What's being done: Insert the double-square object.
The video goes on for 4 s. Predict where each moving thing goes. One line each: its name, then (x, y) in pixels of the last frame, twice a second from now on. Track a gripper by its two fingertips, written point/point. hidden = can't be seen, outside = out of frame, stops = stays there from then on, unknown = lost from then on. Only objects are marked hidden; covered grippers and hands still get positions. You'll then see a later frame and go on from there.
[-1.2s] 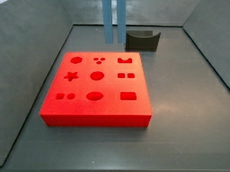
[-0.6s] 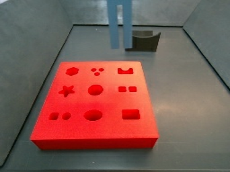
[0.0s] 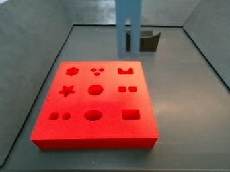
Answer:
blue double-square peg: (128, 17) (132, 38) (132, 51) (130, 56) (130, 56) (131, 56) (133, 56) (131, 57) (128, 66)
gripper: outside (144, 34)/(123, 34) (141, 45)/(121, 44) (140, 46)/(120, 45) (140, 46)/(120, 45) (140, 46)/(120, 45) (144, 46)/(124, 46) (142, 47)/(122, 46) (138, 56)/(119, 55)

